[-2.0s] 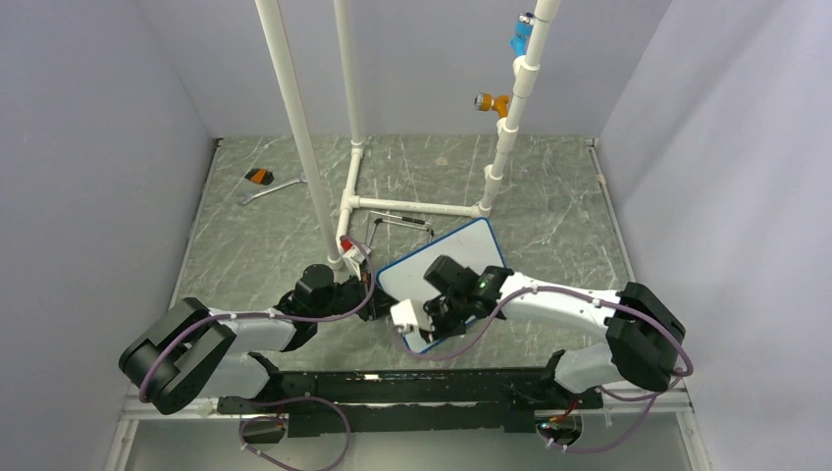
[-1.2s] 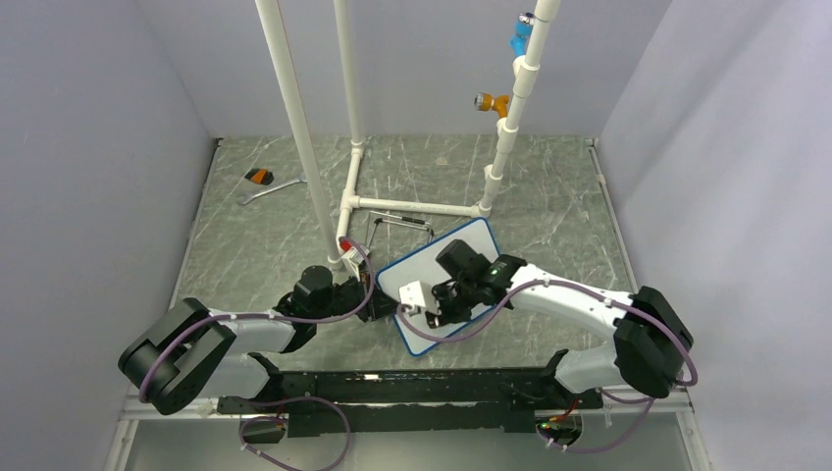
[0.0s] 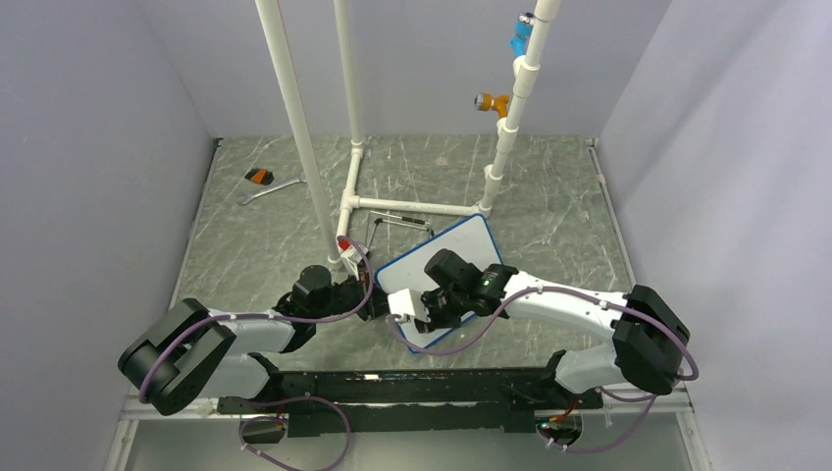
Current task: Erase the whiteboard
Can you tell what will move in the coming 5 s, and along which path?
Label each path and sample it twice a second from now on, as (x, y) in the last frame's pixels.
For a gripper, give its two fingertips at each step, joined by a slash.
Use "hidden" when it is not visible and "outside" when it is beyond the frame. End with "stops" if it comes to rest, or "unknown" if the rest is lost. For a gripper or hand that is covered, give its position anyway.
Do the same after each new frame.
robot's right gripper: (427, 325)/(426, 321) (430, 321)/(429, 317) (437, 306)/(437, 302) (440, 329)/(439, 325) (442, 316)/(442, 313) (445, 309)/(445, 305) (446, 322)/(445, 318) (448, 292)/(448, 289) (449, 317)/(448, 313) (447, 303)/(446, 299) (449, 309)/(449, 306)

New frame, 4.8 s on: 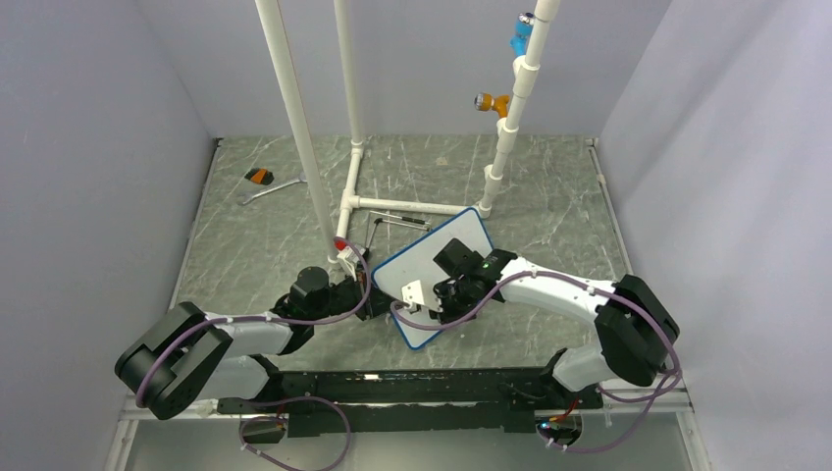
robot's right gripper: (450, 319)/(449, 315) (449, 297)/(449, 294) (452, 317)/(451, 314) (450, 303)/(450, 299) (454, 310)/(454, 306) (455, 298)/(455, 295) (459, 304)/(459, 301) (457, 299)/(457, 295) (454, 273)/(455, 269) (459, 300)/(459, 296) (466, 280)/(467, 276)

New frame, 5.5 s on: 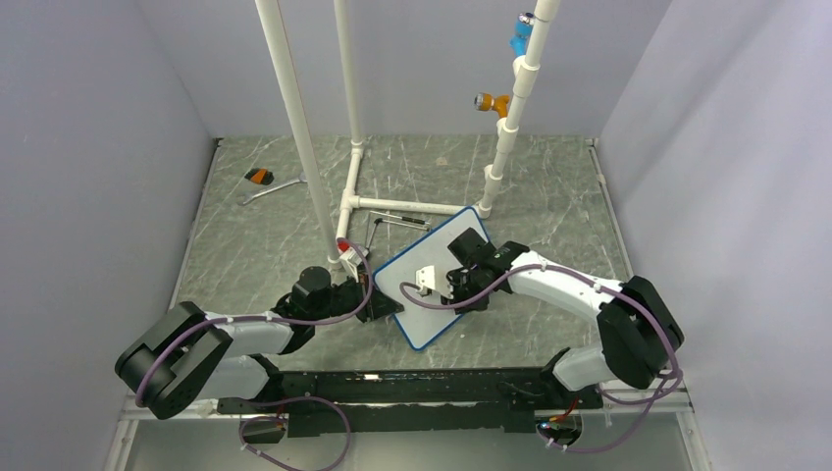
robot's right gripper: (464, 307)/(464, 304) (466, 284)/(466, 281) (468, 280)/(469, 276) (465, 303)/(465, 299) (471, 281)/(472, 277) (464, 301)/(464, 297) (468, 295)/(468, 291) (472, 286)/(473, 283) (468, 297)/(468, 294) (477, 269)/(478, 265) (473, 286)/(474, 283)

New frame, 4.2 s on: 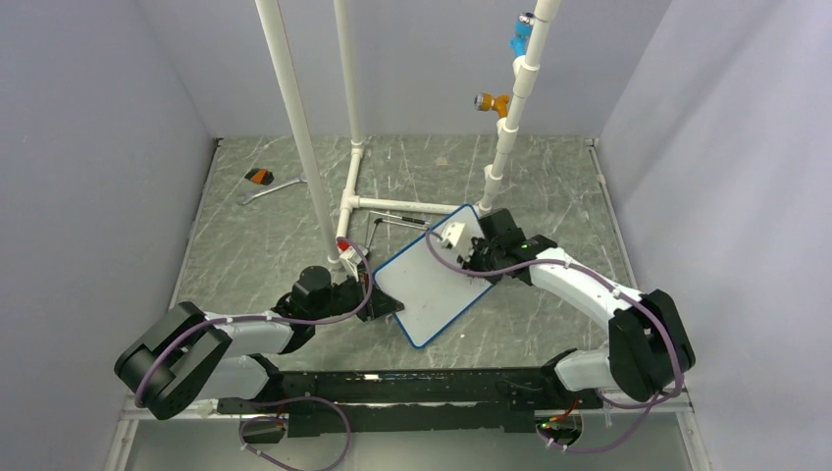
robot's right gripper: (477, 273)/(478, 270) (471, 288)/(471, 284) (482, 272)/(483, 269) (472, 290)/(472, 287) (479, 279)/(480, 276) (479, 284)/(480, 281) (470, 303)/(469, 300) (474, 290)/(474, 287) (480, 277)/(481, 273) (480, 288)/(481, 284) (464, 266)/(465, 262)

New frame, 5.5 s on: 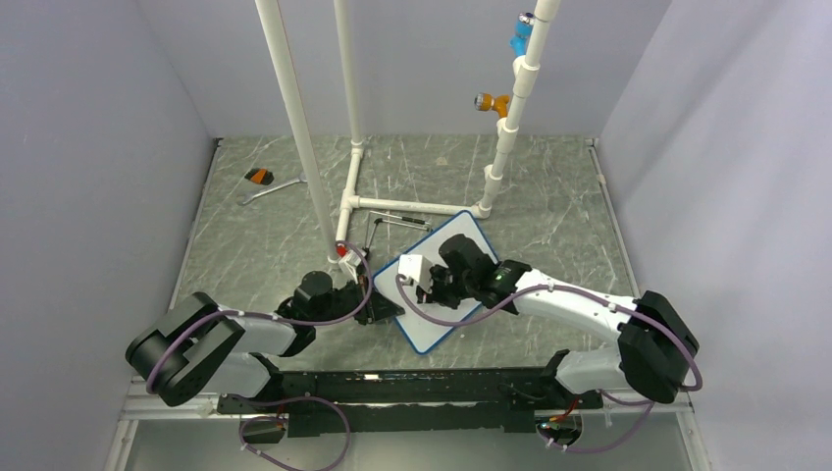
small yellow and black eraser: hidden hidden hidden hidden (436, 278) (451, 269) (451, 274) (460, 273) (460, 288) (464, 295) (476, 288)
robot's right gripper: (427, 296)/(428, 293) (462, 242)/(464, 240) (426, 268)/(428, 265) (451, 251)/(453, 248) (442, 275)/(443, 272) (433, 306)/(433, 302) (463, 269)/(464, 266) (449, 295)/(449, 291) (457, 308)/(457, 304) (477, 287)/(477, 283) (475, 295)/(475, 291)

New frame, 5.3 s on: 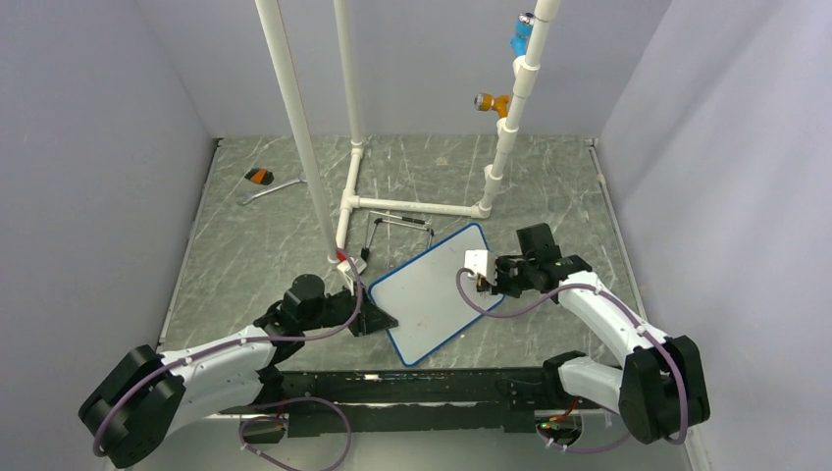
robot's right gripper: (486, 286)/(486, 283) (485, 290)/(485, 287) (487, 302)/(486, 298) (488, 284)/(489, 280) (490, 300)/(490, 296) (491, 279)/(491, 276) (487, 308)/(486, 305) (493, 293)/(493, 290) (475, 306)/(474, 302) (494, 292)/(494, 289) (477, 311)/(476, 308)

